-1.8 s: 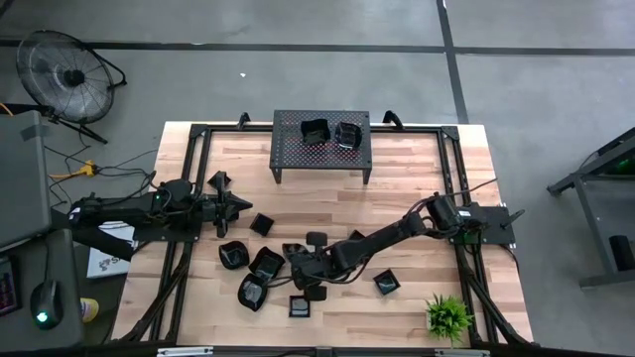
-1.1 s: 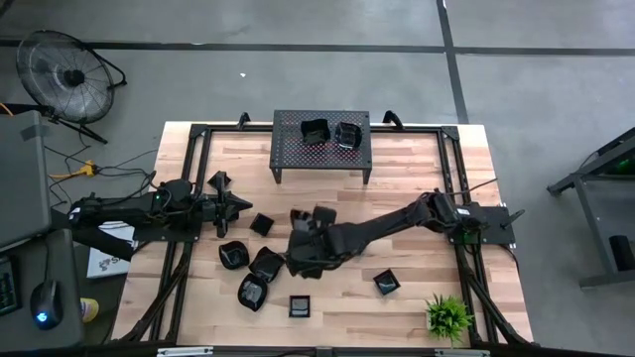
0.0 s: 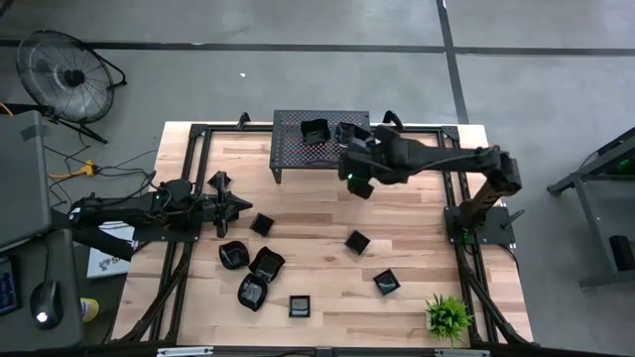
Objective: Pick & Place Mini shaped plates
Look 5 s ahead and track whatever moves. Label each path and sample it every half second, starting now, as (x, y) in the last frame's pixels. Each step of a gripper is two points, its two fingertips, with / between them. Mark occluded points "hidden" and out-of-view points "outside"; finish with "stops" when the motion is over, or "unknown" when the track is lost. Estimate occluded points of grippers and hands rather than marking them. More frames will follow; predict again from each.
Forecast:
robot's right gripper: (366, 156)/(366, 155) (360, 144)/(360, 144) (353, 138)/(353, 138) (350, 140)/(350, 140) (351, 144)/(352, 143) (349, 149)/(351, 144) (347, 151)/(351, 142) (351, 162)/(355, 153) (370, 203)/(374, 196) (394, 247)/(400, 242) (394, 277)/(400, 272)

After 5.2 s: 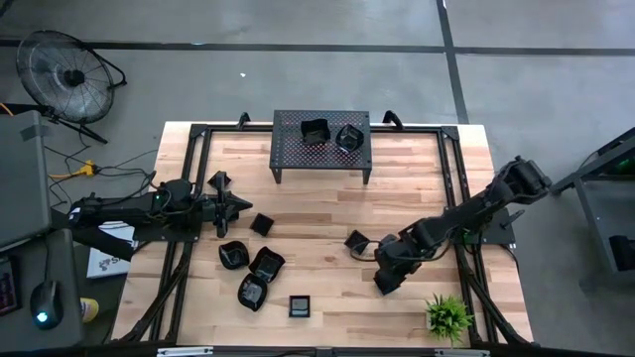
small black square plate: (387, 282) (387, 282) (387, 282) (387, 282) (387, 282) (386, 282) (378, 279) (361, 265) (339, 239) (316, 209) (309, 196)
robot's left gripper: (253, 207)/(253, 207) (253, 207)/(253, 207) (253, 207)/(253, 207) (253, 207)/(253, 207) (253, 204)/(253, 204) (253, 204)/(253, 204) (253, 204)/(253, 204) (253, 206)/(253, 206) (252, 204)/(252, 204) (249, 193)/(249, 204) (257, 184)/(258, 199)
robot's right gripper: (394, 282)/(400, 276) (390, 281)/(396, 276) (388, 279)/(394, 274) (390, 282)/(396, 276) (391, 282)/(395, 279) (392, 281)/(393, 280) (390, 282)/(390, 282) (367, 264)/(367, 264) (349, 239)/(350, 239) (323, 207)/(323, 207) (317, 194)/(317, 194)

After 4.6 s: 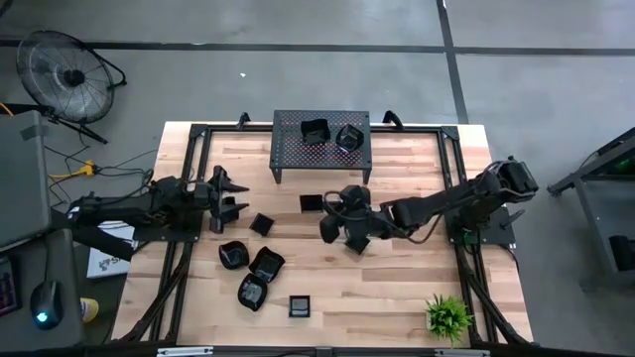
small black square plate: (312, 203) (308, 195) (306, 193) (308, 201) (307, 206) (307, 199) (308, 187) (308, 182) stops
robot's left gripper: (248, 189)/(248, 203) (260, 183)/(261, 199) (281, 179)/(283, 194) (292, 195)/(288, 212) (290, 200)/(286, 209) (287, 187)/(286, 204) (283, 177)/(289, 192) (293, 174)/(299, 187) (293, 171)/(298, 180) stops
robot's right gripper: (321, 205)/(321, 205) (316, 193)/(316, 193) (317, 190)/(317, 190) (320, 198)/(320, 198) (316, 208)/(316, 208) (314, 200)/(314, 200) (318, 185)/(318, 185) stops

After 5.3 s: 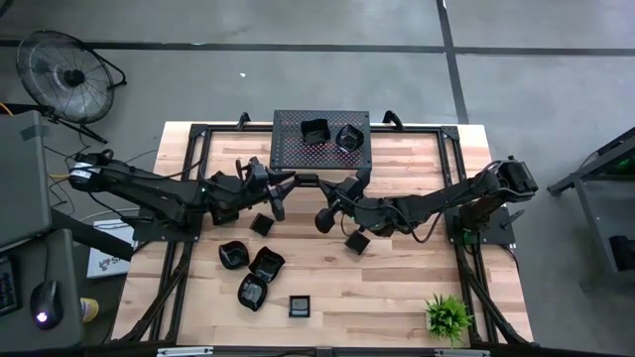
small black square plate: (307, 180) (306, 180) (306, 180) (297, 170) (287, 158) (277, 145) (281, 142) (282, 144) stops
robot's left gripper: (296, 172)/(300, 179) (298, 177)/(299, 178) (298, 177)/(299, 178) (298, 177)/(298, 178) (281, 160)/(281, 160) (271, 145)/(271, 145) (275, 143)/(275, 143) (276, 144)/(276, 144) (275, 146)/(275, 146) (275, 147)/(278, 147) (274, 137)/(278, 138)
robot's right gripper: (317, 181)/(317, 181) (317, 181)/(317, 181) (316, 183)/(316, 183) (311, 188)/(317, 182) (323, 188)/(330, 181) (333, 199)/(339, 191) (335, 207)/(340, 198) (336, 207)/(341, 198) stops

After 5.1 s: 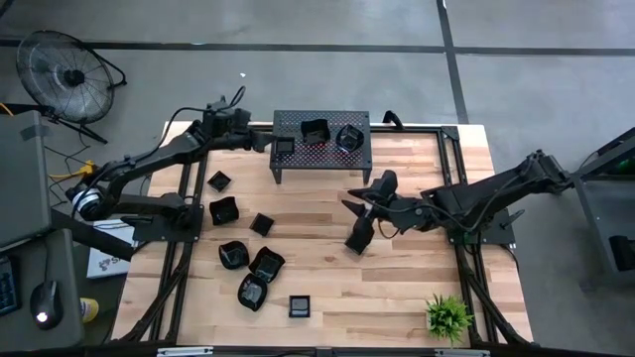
robot's left gripper: (273, 135)/(277, 136) (268, 136)/(271, 141) (273, 162)/(274, 169) (272, 186)/(273, 194) (270, 196)/(271, 205) (267, 199)/(268, 207) stops
robot's right gripper: (342, 202)/(347, 193) (355, 204)/(360, 196) (363, 226)/(368, 219) (366, 244)/(373, 244) (363, 248)/(369, 249) (359, 256)/(366, 257) (361, 252)/(368, 253) (360, 247)/(367, 248) (359, 243)/(366, 245) (361, 245)/(364, 245) (356, 247)/(357, 247)

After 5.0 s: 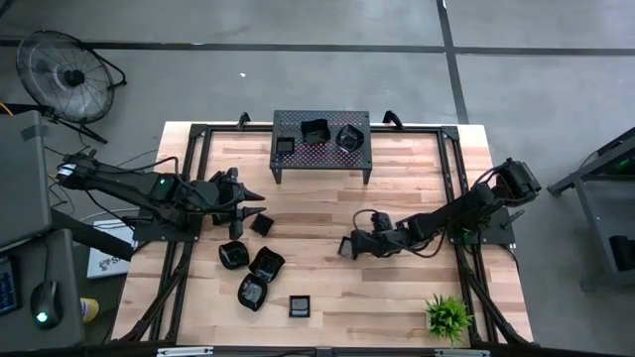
small black square plate: (348, 248) (329, 240) (319, 229) (308, 210) (308, 198) (308, 197) (309, 202) (309, 210) (309, 214) stops
robot's left gripper: (265, 199)/(266, 208) (267, 199)/(268, 208) (288, 209)/(289, 218) (293, 209)/(295, 217) (292, 197)/(295, 205) (294, 192)/(297, 200) (300, 207)/(299, 217) (297, 211)/(294, 217) (298, 212)/(294, 216) (302, 217)/(298, 220) (301, 218)/(298, 219)
robot's right gripper: (356, 247)/(357, 247) (336, 238)/(337, 238) (327, 224)/(327, 224) (315, 205)/(315, 204) (315, 186)/(315, 186) (317, 187)/(318, 187) (317, 193)/(317, 193) (316, 202)/(317, 202) (316, 207)/(317, 207) stops

